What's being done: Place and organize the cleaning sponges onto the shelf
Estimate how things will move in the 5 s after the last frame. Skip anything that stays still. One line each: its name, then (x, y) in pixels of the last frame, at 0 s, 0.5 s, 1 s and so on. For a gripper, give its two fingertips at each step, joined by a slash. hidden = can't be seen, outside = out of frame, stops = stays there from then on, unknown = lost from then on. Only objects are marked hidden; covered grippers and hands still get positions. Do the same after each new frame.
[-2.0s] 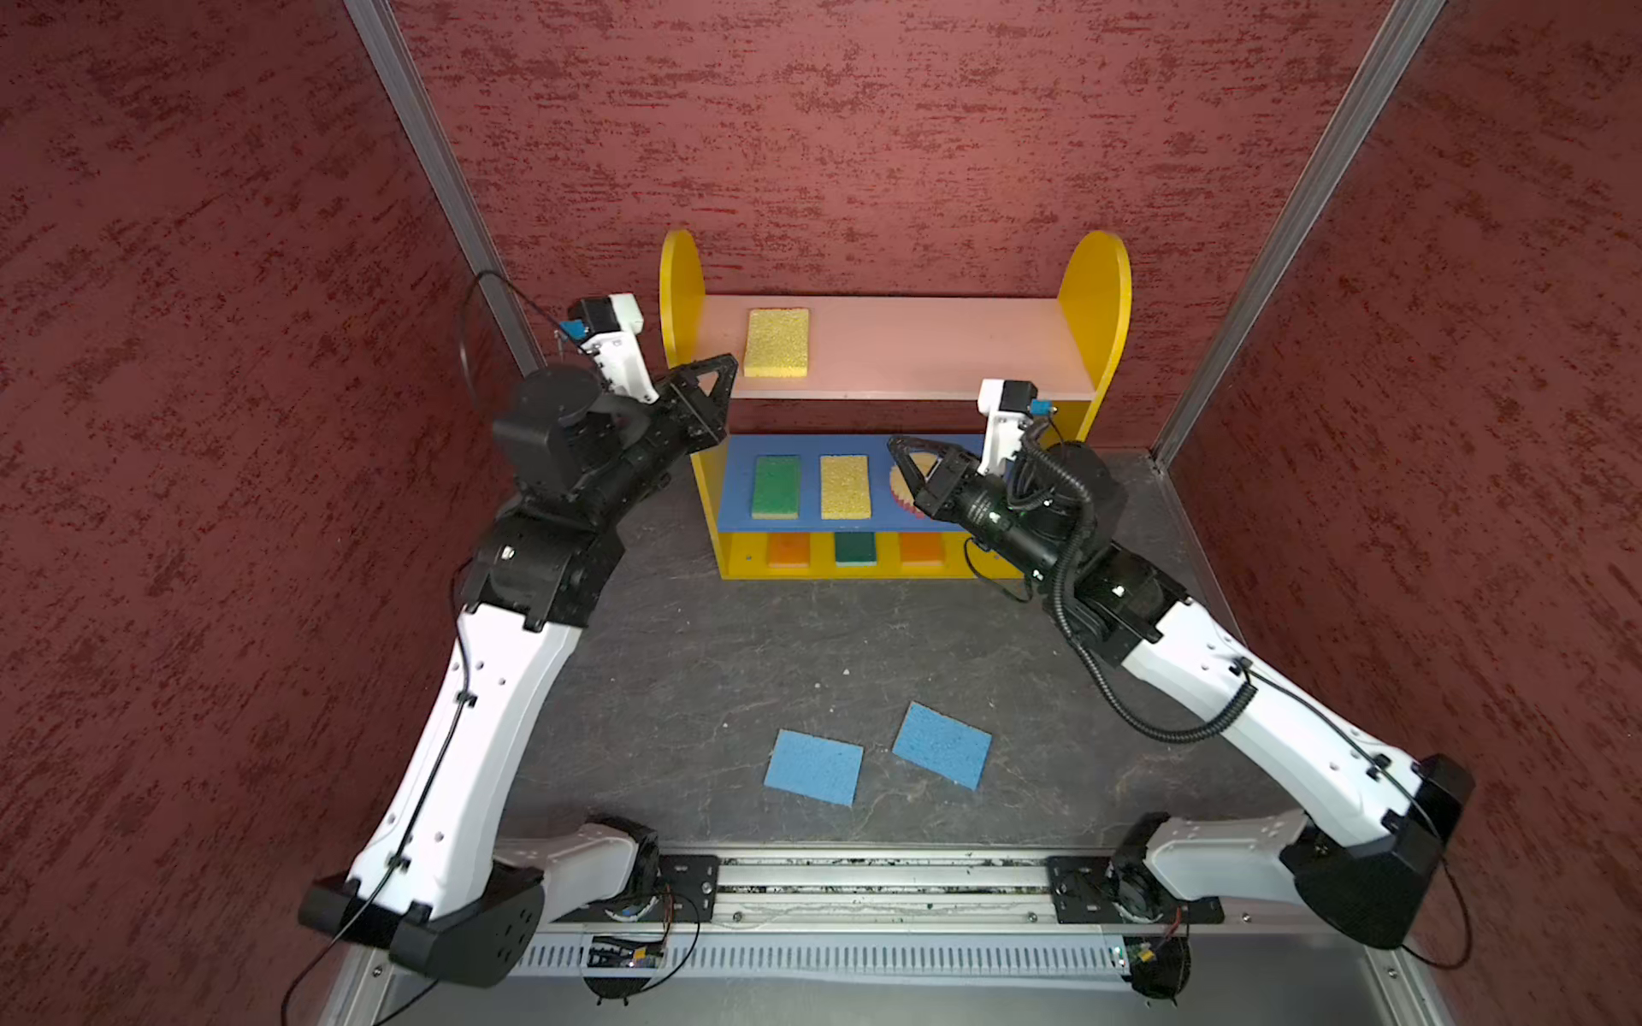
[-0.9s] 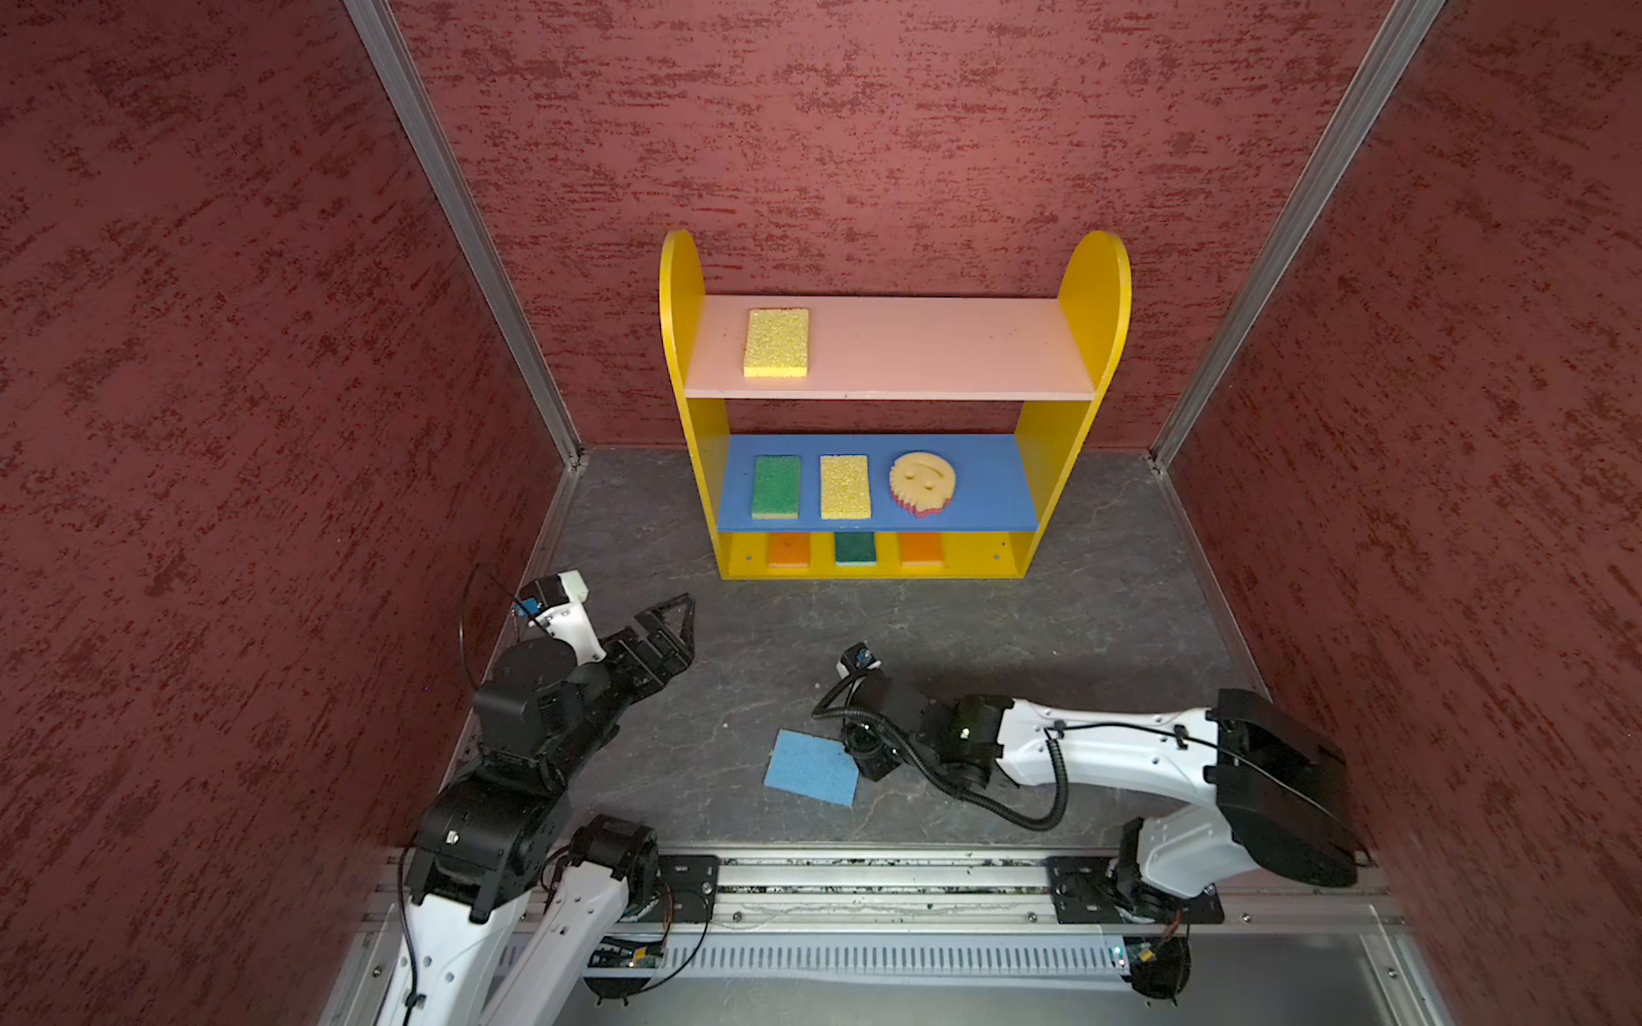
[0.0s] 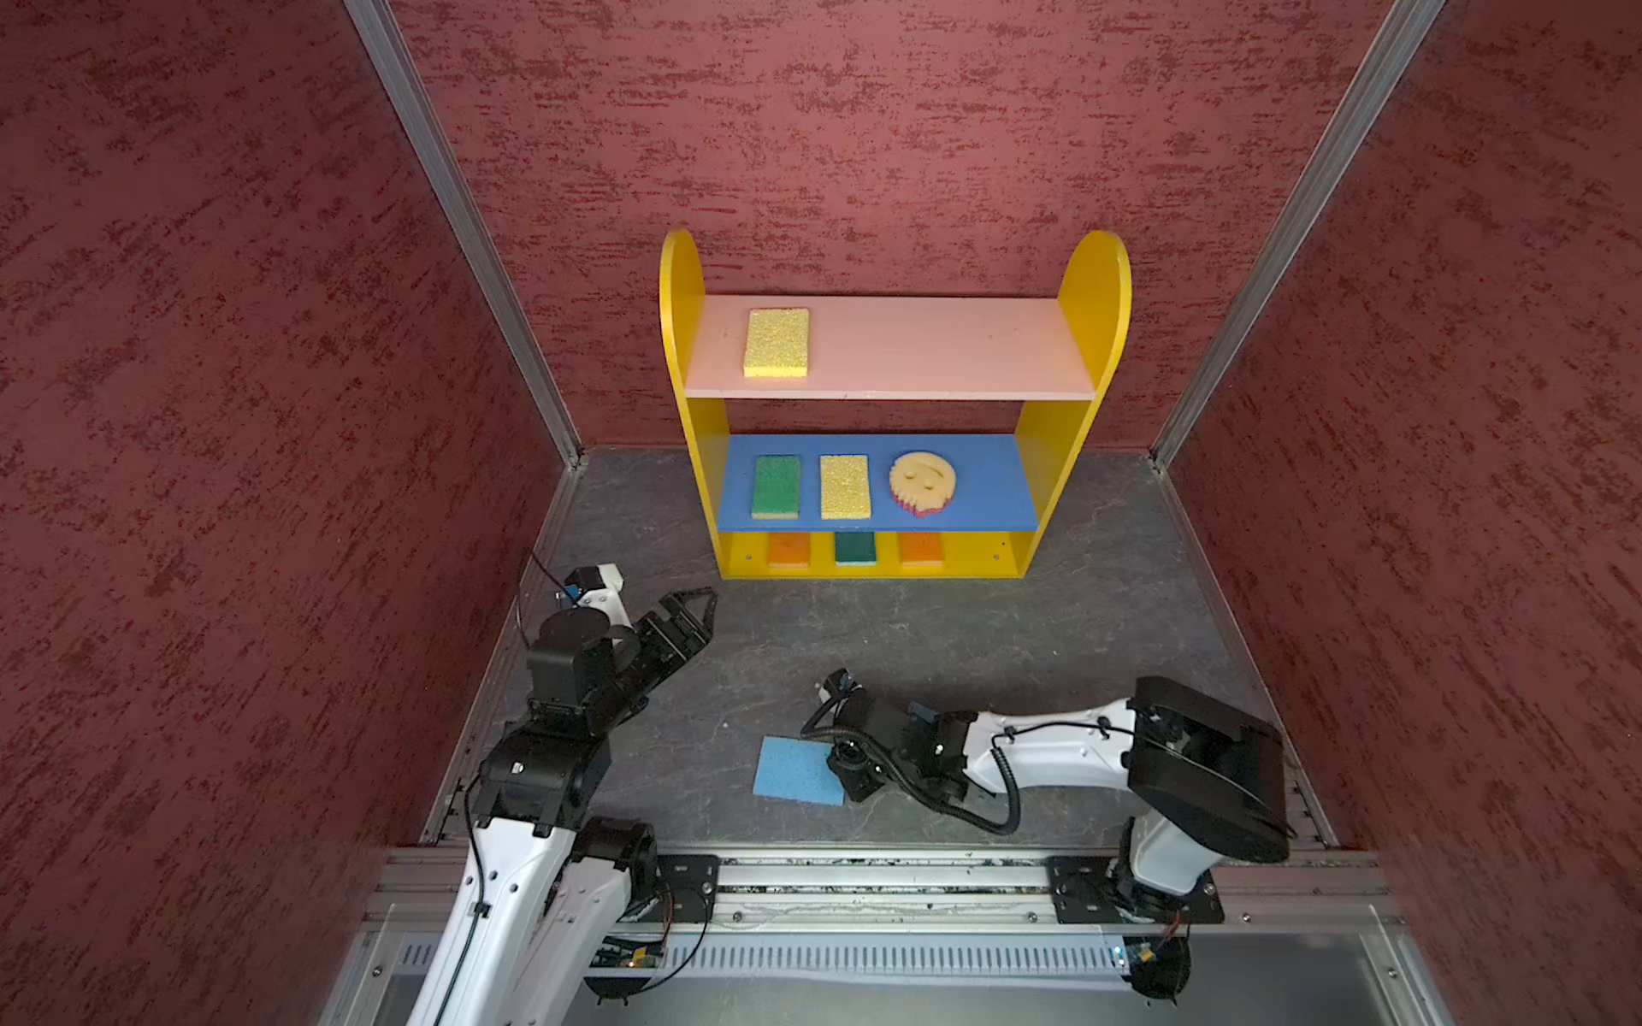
blue rectangular sponge: (800, 772) (777, 764) (775, 667) (783, 616) (801, 586) (813, 574) (823, 587) (828, 578) (843, 527) (840, 498) (848, 488)
robot's left gripper: (675, 626)/(713, 593) (676, 629)/(716, 592) (700, 620)/(739, 596) (785, 613)/(821, 613) (796, 578)/(798, 578) (823, 580)/(824, 581) (827, 589)/(828, 590) (820, 576)/(842, 588) (791, 567)/(820, 573) (819, 523)/(846, 527) (823, 495)/(824, 495)
robot's right gripper: (830, 766)/(844, 757) (810, 742)/(810, 742) (813, 651)/(813, 651) (828, 603)/(828, 603) (839, 602)/(871, 585) (862, 587)/(891, 560) (838, 605)/(841, 594) (847, 590)/(847, 590) (870, 532)/(870, 532) (855, 522)/(855, 522) (857, 518)/(860, 517)

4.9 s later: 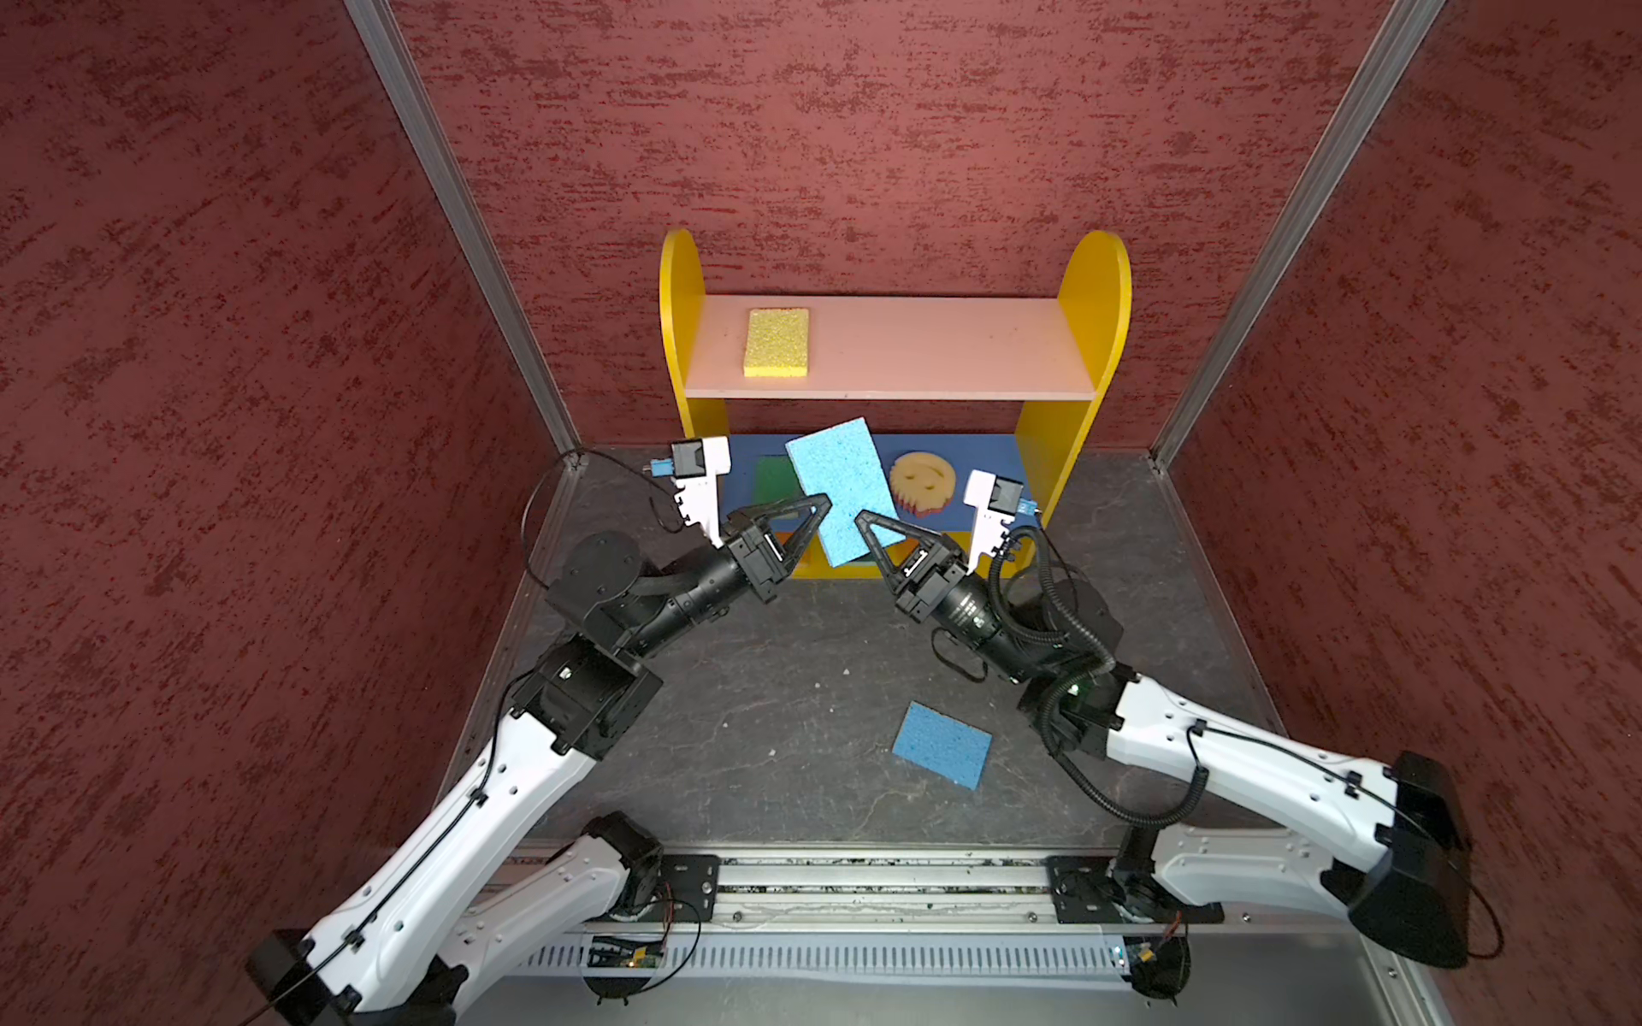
blue rectangular sponge: (847, 490) (852, 481) (859, 482) (890, 410) (872, 349) stops
robot's left gripper: (824, 498)/(825, 498) (817, 484)/(819, 484) (836, 488)/(837, 489) (766, 495)/(808, 521) (707, 534)/(763, 549) (693, 554)/(752, 561) (701, 555)/(757, 558) (709, 552)/(758, 549) (709, 549)/(751, 540) (705, 547)/(745, 537) (693, 547)/(734, 537)
robot's right gripper: (858, 517)/(858, 517) (871, 513)/(887, 503) (866, 506)/(867, 505) (892, 436)/(892, 436) (878, 364)/(878, 364) (874, 344)/(874, 344) (878, 351)/(878, 351) (868, 340)/(890, 346) (882, 320)/(926, 333) (887, 331)/(930, 343) (887, 354)/(918, 362)

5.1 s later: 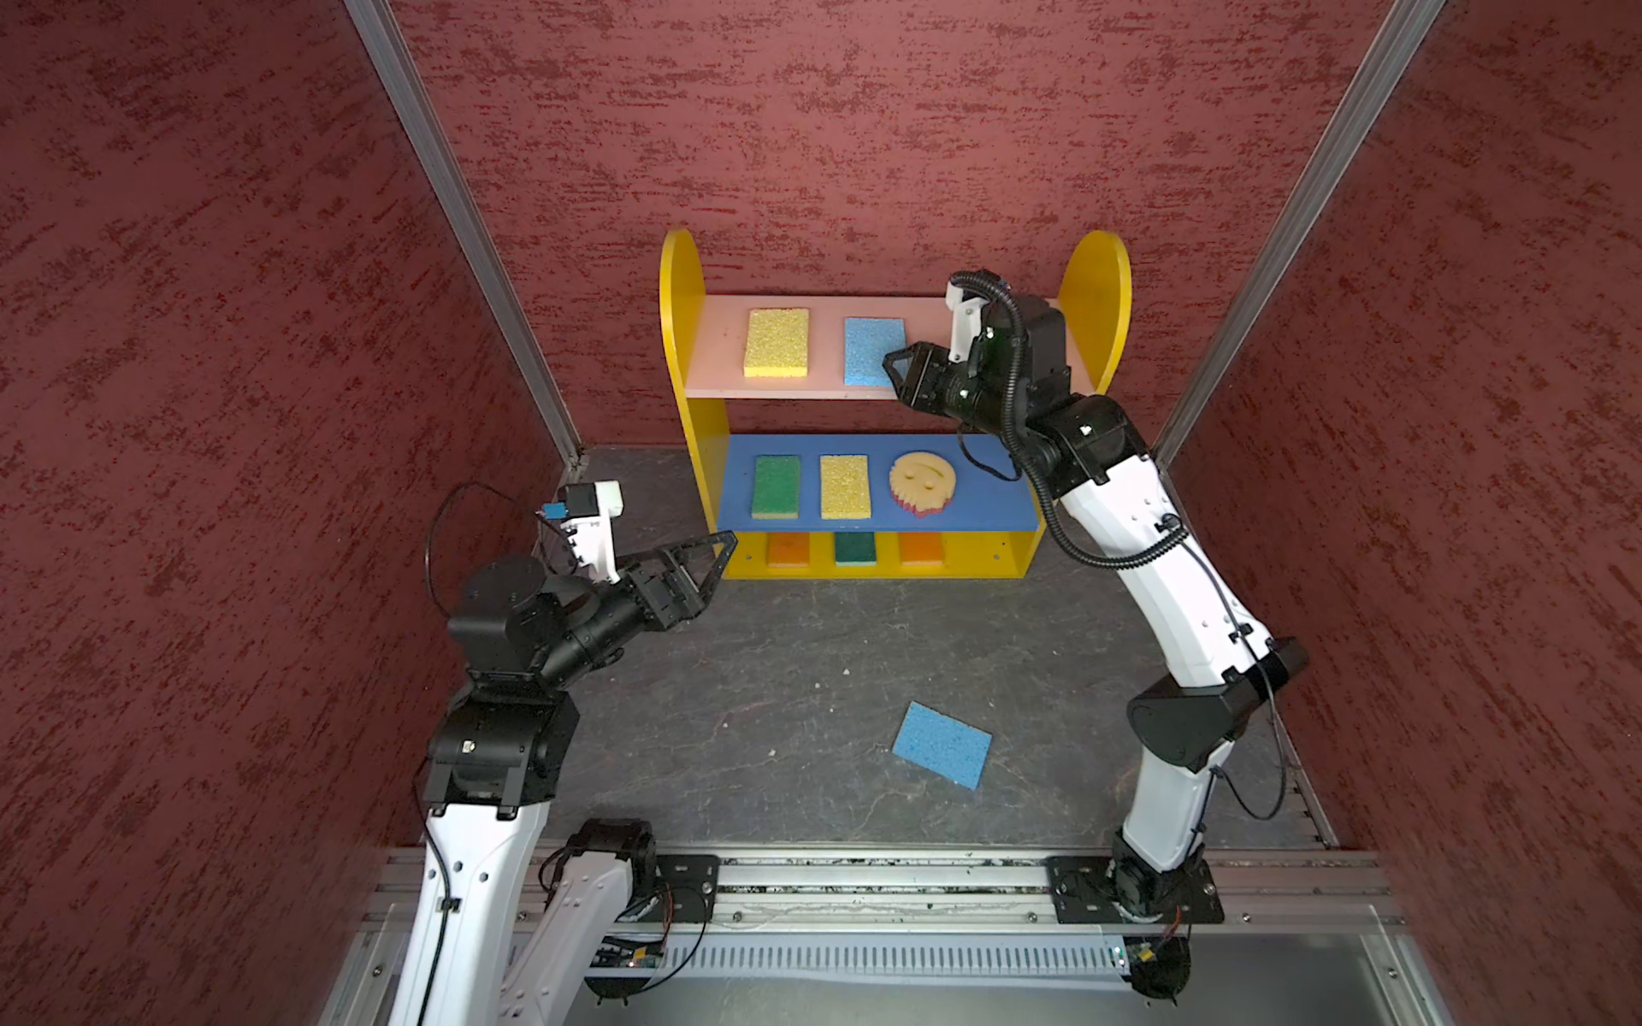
blue rectangular sponge: (942, 746) (942, 746) (942, 746) (942, 746) (942, 746) (942, 746) (942, 746) (906, 735) (867, 731) stops
robot's left gripper: (691, 546)/(732, 536) (691, 546)/(731, 535) (690, 546)/(729, 535) (693, 547)/(731, 535) (693, 548)/(730, 536) (693, 564)/(730, 552) (709, 568)/(740, 550) (730, 571)/(760, 552) (741, 570)/(771, 554) stops
robot's right gripper: (890, 358)/(913, 364) (894, 379)/(894, 379) (887, 373)/(887, 373) (887, 370)/(887, 370) (907, 385)/(907, 385) (974, 516)/(992, 518) (965, 714)/(1000, 716) (909, 747)/(945, 744) (879, 713)/(909, 711) (869, 702)/(896, 693) (894, 720)/(904, 717)

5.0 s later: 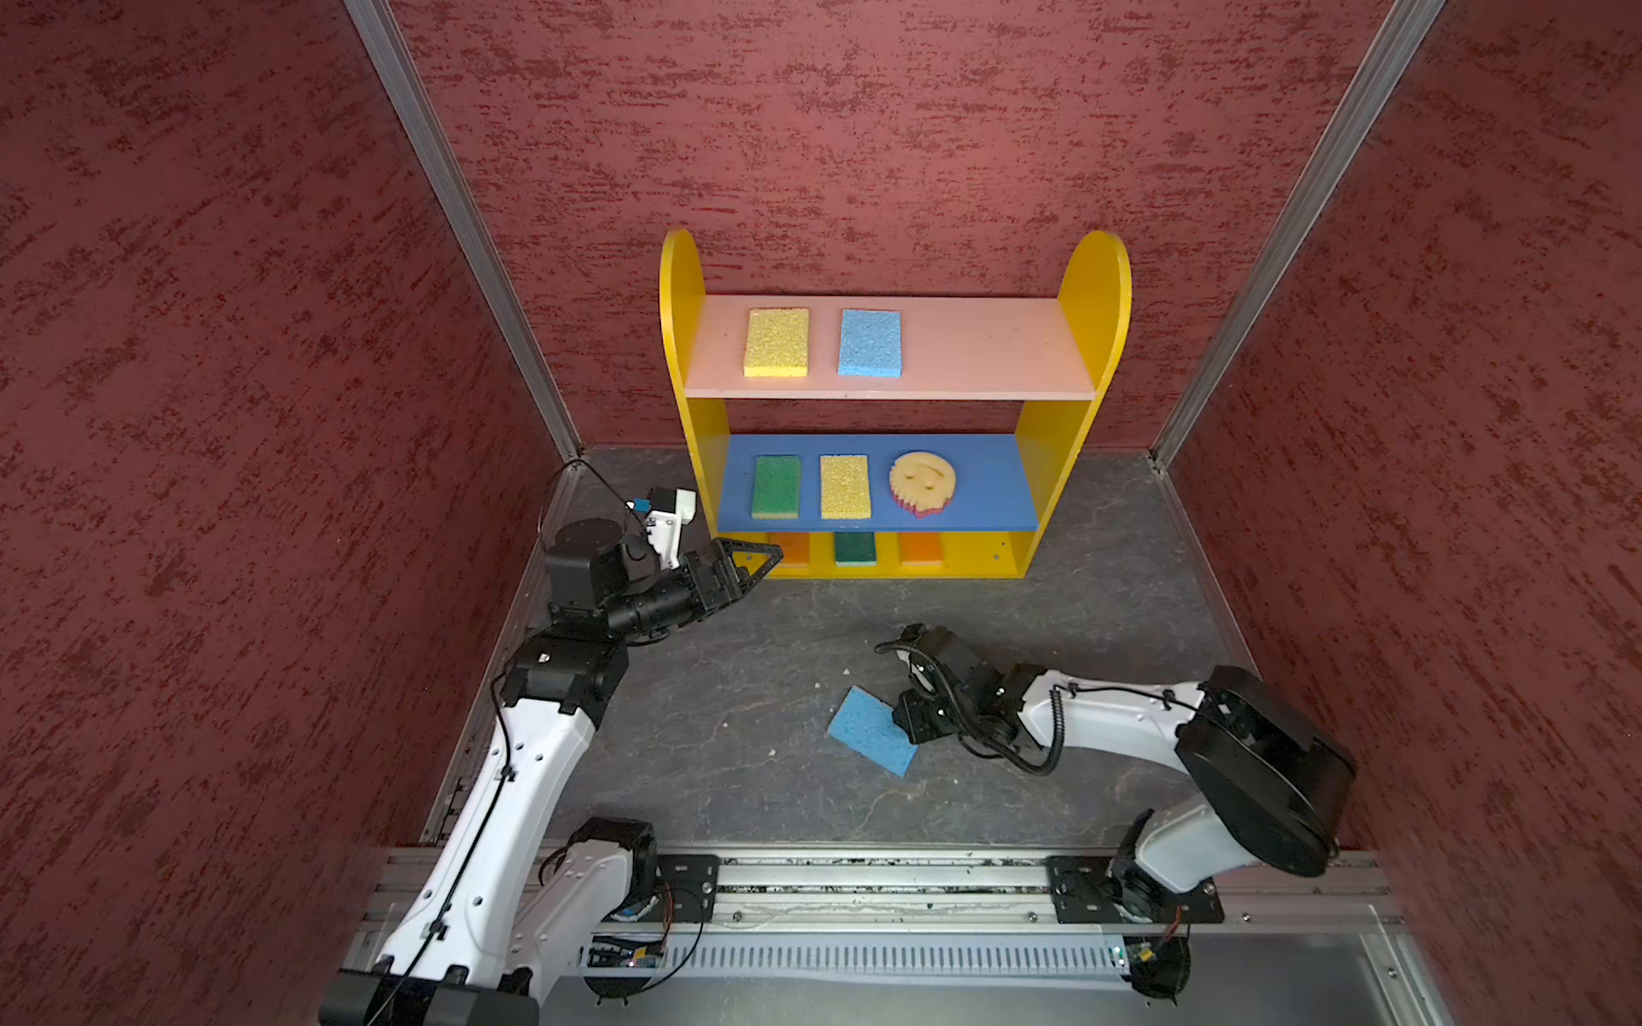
blue rectangular sponge: (875, 731) (868, 717) (913, 644) (923, 622) (928, 602) (939, 580) (926, 560) (938, 507) (958, 445) (985, 374) (970, 344)
robot's left gripper: (749, 572)/(779, 553) (769, 576)/(799, 559) (819, 616)/(855, 602) (888, 621)/(926, 612) (933, 598)/(939, 597) (944, 575)/(946, 575) (935, 560)/(936, 560) (909, 544)/(919, 545) (792, 514)/(823, 521) (710, 538)/(751, 538) (714, 557)/(751, 548)
robot's right gripper: (894, 720)/(904, 717) (892, 712)/(892, 712) (938, 645)/(938, 645) (947, 629)/(947, 629) (942, 611)/(942, 611) (942, 600)/(975, 600) (932, 591)/(947, 586) (923, 581)/(923, 581) (989, 474)/(989, 474) (1014, 383)/(1014, 383) (989, 369)/(989, 369)

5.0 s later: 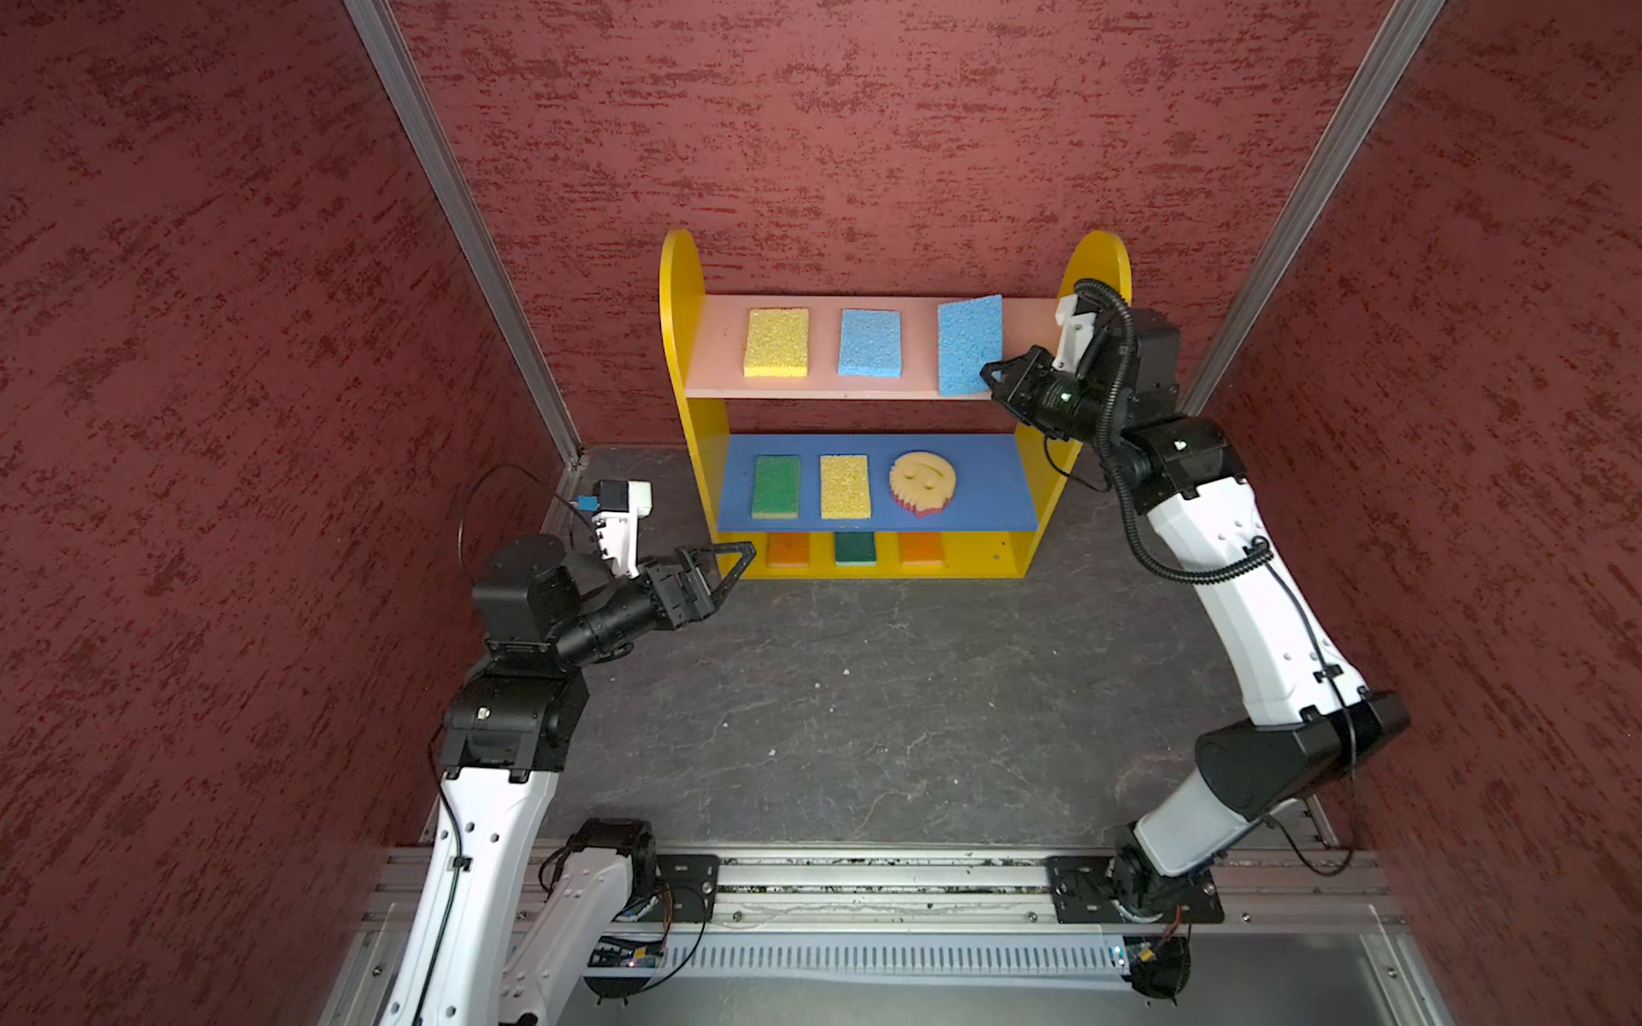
robot's right gripper: (989, 369)/(989, 369) (985, 359)/(985, 359) (987, 365)/(987, 365) (989, 355)/(1005, 364) (1000, 352)/(1021, 363) (1017, 366)/(1017, 366) (1003, 374)/(1003, 374) (997, 376)/(997, 376) (955, 388)/(955, 388) (907, 375)/(907, 375) (900, 381)/(900, 381)

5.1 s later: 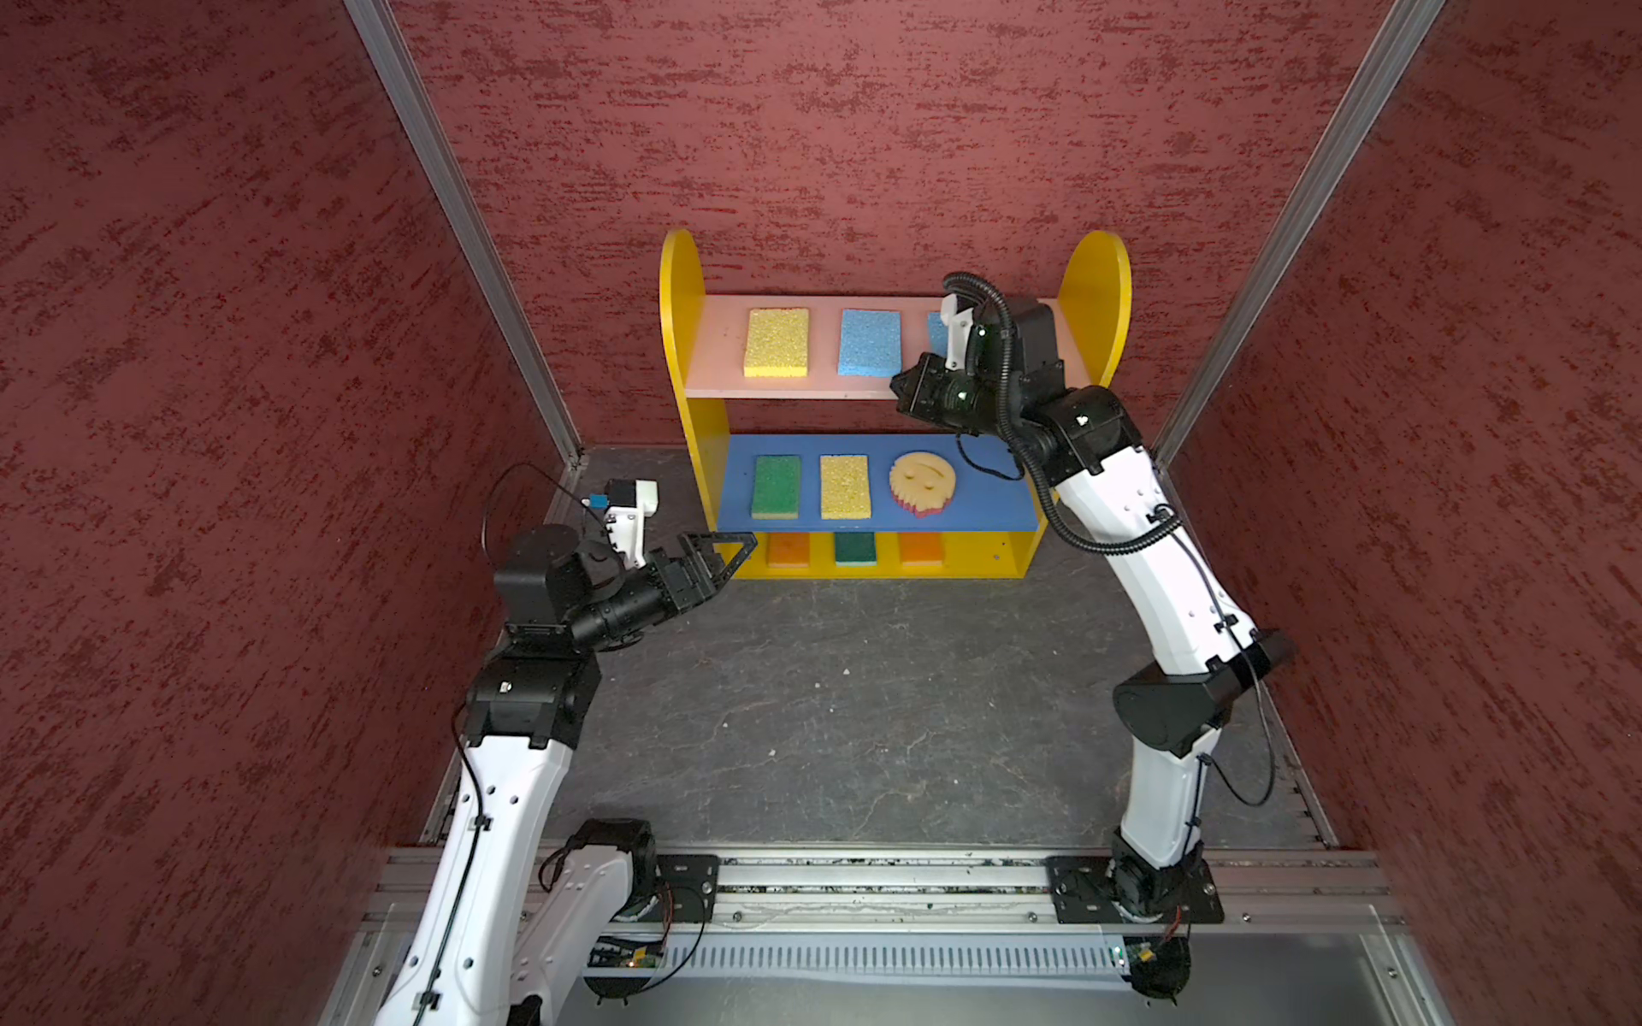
robot's left gripper: (722, 559)/(752, 540) (720, 558)/(750, 539) (720, 558)/(750, 539) (719, 560)/(749, 540) (711, 563)/(742, 544) (699, 562)/(733, 549) (689, 575)/(727, 566) (665, 583)/(713, 575) (632, 593)/(697, 593) (623, 616)/(688, 607) (620, 626)/(683, 614)
robot's right gripper: (900, 379)/(900, 379) (903, 375)/(903, 375) (907, 370)/(907, 370) (908, 370)/(908, 370) (939, 365)/(939, 365) (1036, 392)/(1036, 392) (1026, 473)/(1029, 473) (1024, 544)/(1040, 546) (1007, 547)/(1069, 547) (1030, 604)/(1098, 604) (1080, 619)/(1149, 633)

